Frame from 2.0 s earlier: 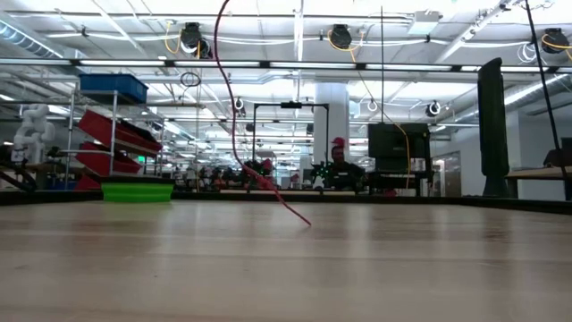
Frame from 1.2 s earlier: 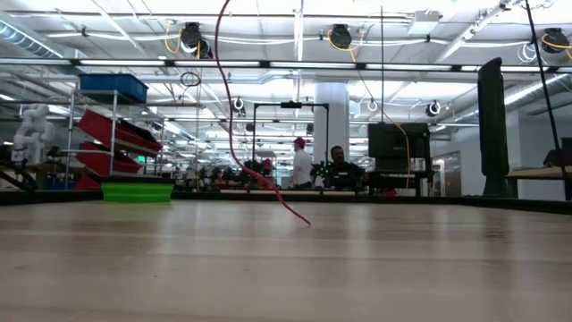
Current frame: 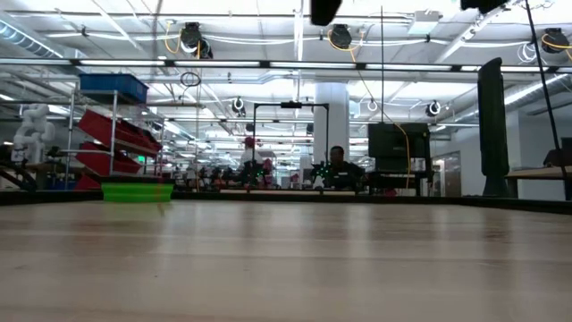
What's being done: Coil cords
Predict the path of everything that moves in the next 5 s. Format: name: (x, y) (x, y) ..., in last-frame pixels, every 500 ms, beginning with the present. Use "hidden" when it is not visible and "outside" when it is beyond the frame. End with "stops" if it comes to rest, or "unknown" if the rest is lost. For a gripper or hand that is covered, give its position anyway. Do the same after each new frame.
red cord: (143, 97) (128, 98) (131, 102) (136, 102) (152, 109) (241, 81) (286, 69) (292, 69) (276, 70) (259, 61) (246, 50)

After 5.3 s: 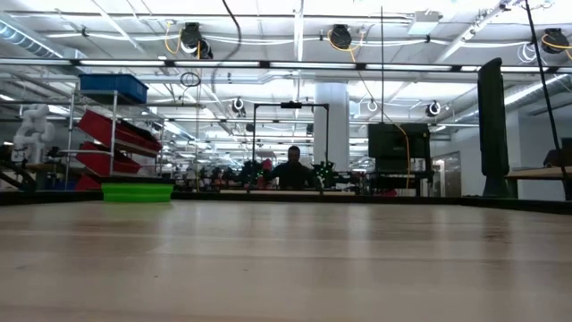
red cord: (239, 43) (249, 55) (336, 43) (320, 42) (267, 40) (254, 44) (269, 47) (293, 52) (353, 63) (376, 58) (318, 38)

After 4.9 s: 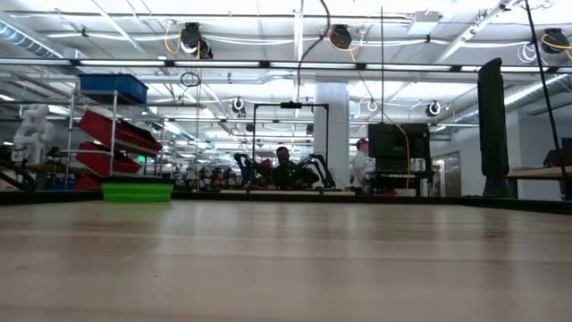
red cord: (323, 38) (298, 38) (278, 43) (267, 38) (255, 35) (251, 33) (321, 16) hidden hidden hidden hidden

